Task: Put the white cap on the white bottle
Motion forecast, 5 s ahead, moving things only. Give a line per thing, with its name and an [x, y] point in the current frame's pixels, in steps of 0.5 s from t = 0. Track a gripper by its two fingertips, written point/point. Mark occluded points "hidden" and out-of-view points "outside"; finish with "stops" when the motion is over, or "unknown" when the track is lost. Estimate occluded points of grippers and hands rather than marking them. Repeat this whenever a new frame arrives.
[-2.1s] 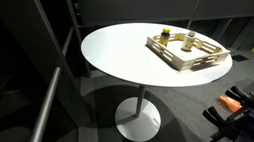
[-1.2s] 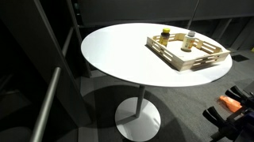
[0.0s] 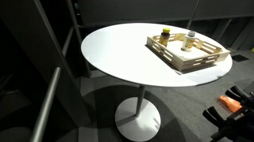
white cap: [181, 54] [181, 54] [181, 54] [181, 54] [181, 54] [181, 54] [181, 54] [181, 55] [180, 53] [185, 43] [189, 35]
gripper: outside [227, 14]/[221, 13] [210, 21]/[203, 22] [210, 21]/[202, 22] [202, 30]/[194, 32] [191, 42]/[183, 45] [186, 50]/[178, 54] [183, 54]/[177, 58] [181, 54]/[177, 56] [185, 42]/[181, 43] [195, 29]/[191, 30]

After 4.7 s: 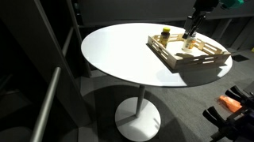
white cap: [187, 38] [191, 34] [195, 30] [197, 28] [194, 30] [193, 31] stops
gripper: [188, 38]/[184, 39] [197, 27]/[193, 28] [201, 26]/[197, 27] [199, 29]/[195, 29] [196, 30]/[192, 31] [194, 31]/[190, 32] stops

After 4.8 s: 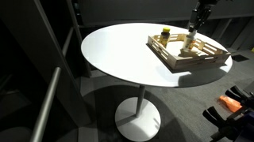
gripper: [194, 32]/[190, 32] [194, 32]/[190, 32] [195, 32]/[191, 33] [195, 32]/[191, 33] [195, 32]/[191, 33] [199, 36]/[191, 38] [201, 33]/[192, 35] [200, 27]/[192, 29] [197, 27]/[190, 30] [198, 29]/[190, 31] [197, 30]/[190, 32]

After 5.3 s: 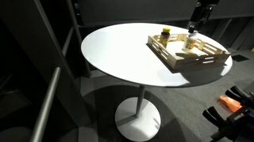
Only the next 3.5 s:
gripper: [197, 31]/[190, 33] [197, 33]/[190, 35] [198, 31]/[191, 33] [209, 23]/[200, 24] [232, 11]/[221, 11] outside outside outside

